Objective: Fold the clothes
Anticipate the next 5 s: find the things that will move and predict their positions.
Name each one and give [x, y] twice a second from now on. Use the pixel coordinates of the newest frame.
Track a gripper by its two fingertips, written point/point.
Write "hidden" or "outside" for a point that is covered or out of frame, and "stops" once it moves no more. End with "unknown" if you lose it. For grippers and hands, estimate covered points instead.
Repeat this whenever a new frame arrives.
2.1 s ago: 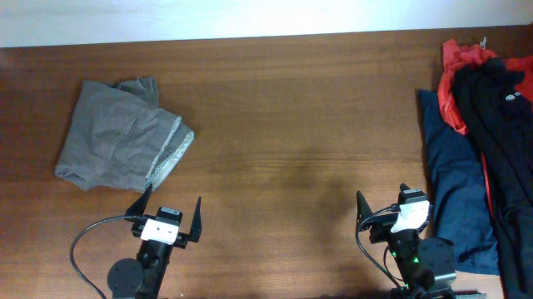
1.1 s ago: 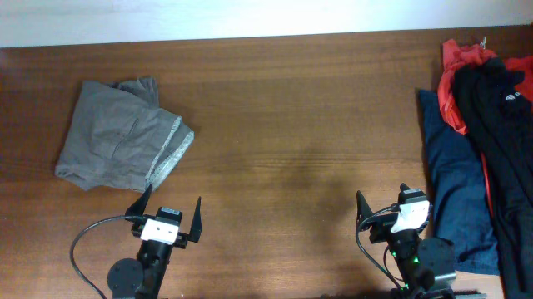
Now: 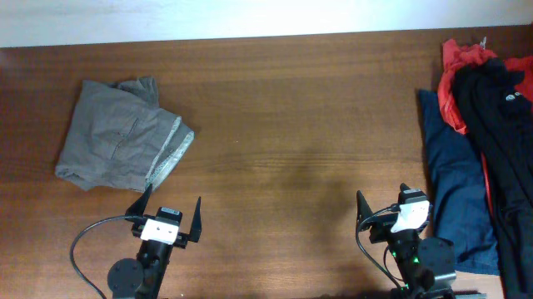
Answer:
black t-shirt: [502, 145] [502, 145] [502, 145] [502, 145] [502, 145] [502, 145] [500, 145] [468, 129] [456, 122] [379, 135] [337, 147]
robot's left gripper: [153, 185]/[198, 197] [152, 184]/[197, 196] [164, 182]/[208, 199] [154, 149]/[199, 160] [159, 136]/[200, 142] [162, 134]/[201, 137] [161, 133]/[201, 136] [144, 108]/[188, 112] [115, 98]/[167, 103] [111, 95]/[165, 101] [124, 107]/[174, 114]
robot's right gripper: [359, 192]/[400, 186] [359, 192]/[400, 185] [344, 194]/[383, 171] [343, 152]/[383, 143] [366, 115]/[408, 122] [488, 64]/[512, 94] [482, 78]/[482, 78] [493, 23]/[493, 23] [457, 20]/[457, 21] [305, 66]/[308, 66] [281, 93]/[310, 89]

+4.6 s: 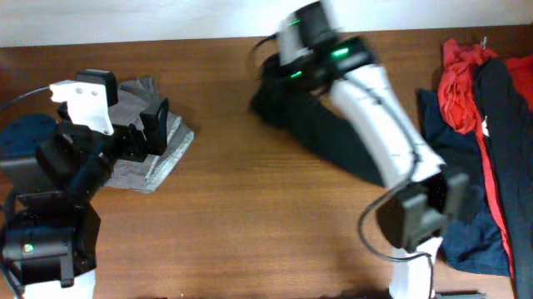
black t-shirt: [348, 143] [334, 148] [326, 150] [320, 149] [287, 149] [292, 134] [297, 119] [282, 128] [272, 152] [279, 152] [283, 148]
robot's left gripper: [110, 96]/[164, 102] [149, 112]/[193, 119] [246, 125]/[267, 128] [219, 119]/[219, 119] [177, 127]/[178, 127] [177, 126]/[177, 126] [170, 108]/[171, 107] [129, 91]/[130, 91] [88, 119]/[89, 119] [152, 44]/[153, 44] [161, 45]/[196, 48]
robot's right gripper: [259, 89]/[272, 86] [308, 87]/[337, 87] [347, 98]/[376, 103] [353, 103]/[385, 108] [372, 133]/[400, 140] [340, 146]/[353, 149] [390, 84]/[391, 84] [461, 72]/[461, 72] [497, 89]/[498, 89] [436, 61]/[437, 61] [424, 63]/[445, 75]

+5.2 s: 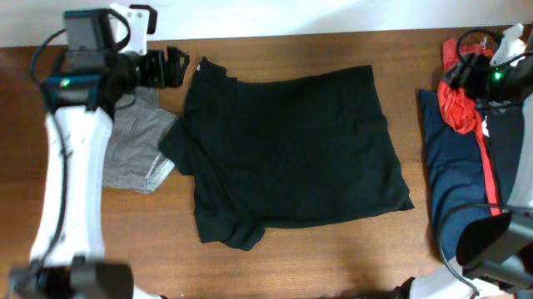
folded grey shorts: [120, 135] [120, 135] [107, 131] [100, 129] stops
robot's left gripper: [147, 58]/[187, 62] [121, 117]/[127, 117] [160, 149]/[160, 149] [141, 134]/[141, 134] [132, 125]/[145, 119] [177, 200]/[190, 196] [233, 223]/[246, 226] [247, 238]/[262, 247] [245, 245]/[245, 245] [246, 234]/[246, 234] [226, 227]/[248, 242]
robot's right gripper: [441, 79]/[463, 93] [442, 84]/[466, 97] [438, 94]/[462, 107] [429, 103]/[451, 117] [400, 172]/[421, 189] [390, 196]/[395, 200] [407, 168]/[408, 168] [408, 165]/[409, 165] [407, 163]/[408, 163] [416, 154]/[416, 155] [426, 163]/[427, 164]

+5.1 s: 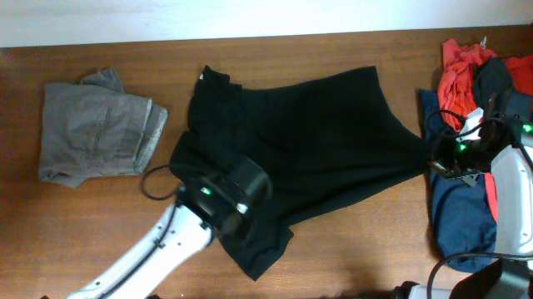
robot's left gripper: [215, 219]/[240, 230] [211, 245]/[236, 246] [231, 256]/[231, 256] [207, 251]/[207, 251] [206, 197]/[206, 197] [206, 167]/[208, 167] [187, 134]/[216, 132] [207, 86]/[231, 86] [207, 86]/[220, 85] [214, 108]/[214, 108] [211, 120]/[211, 120]
robot's right gripper: [427, 163]/[427, 164] [427, 163]/[428, 164] [427, 164]/[428, 164] [431, 182]/[432, 182] [413, 141]/[415, 142] [397, 129]/[402, 132] [398, 127]/[415, 138] [381, 100]/[400, 109] [381, 95]/[402, 105] [375, 90]/[397, 99] [373, 80]/[393, 88]

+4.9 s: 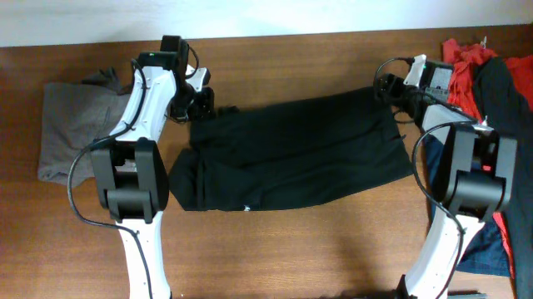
black t-shirt: [290, 155] [289, 156] [291, 161] [289, 171] [289, 174] [290, 174] [288, 174] [285, 174] [289, 174] [288, 176] [281, 175]
robot's left gripper: [211, 117]/[211, 117] [209, 115]/[210, 115] [200, 119]/[200, 119] [202, 155]/[202, 155] [207, 185]/[207, 185] [182, 175]/[196, 176] [181, 166]/[195, 166] [181, 164]/[195, 165] [182, 162]/[196, 162] [182, 159]/[196, 160] [181, 163]/[194, 163]
robot's right gripper: [374, 82]/[395, 90] [371, 87]/[376, 89] [402, 92]/[402, 92] [415, 131]/[416, 132] [410, 150]/[427, 159] [402, 147]/[426, 158] [380, 158]/[390, 161] [379, 155]/[388, 158] [391, 150]/[421, 160] [386, 168]/[387, 168] [373, 141]/[373, 141]

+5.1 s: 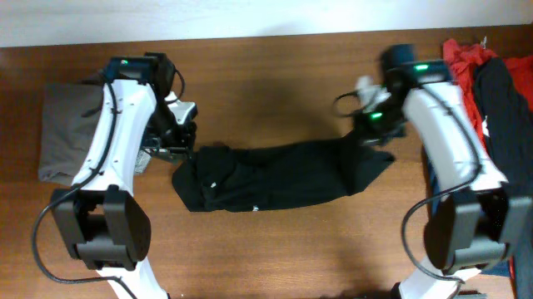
black t-shirt: [280, 174] [266, 182] [268, 181] [272, 180] [237, 178] [215, 166] [218, 167] [221, 168] [227, 168] [238, 168] [248, 168]
robot's left gripper: [178, 162]/[191, 162] [172, 141]/[193, 140] [181, 173]/[207, 167] [204, 190]/[222, 185] [185, 151]/[186, 151] [220, 162]/[237, 166] [208, 133]/[219, 135] [228, 175]/[228, 175] [176, 120]/[202, 119] [178, 156]/[201, 152] [205, 156]/[223, 153]
robot's right gripper: [351, 146]/[352, 145] [277, 188]/[301, 177] [329, 148]/[355, 149] [333, 146]/[358, 148] [335, 150]/[357, 152] [335, 150]/[357, 152] [335, 151]/[357, 153] [334, 149]/[355, 151] [258, 149]/[274, 140] [254, 164]/[256, 163] [289, 152]/[305, 147]

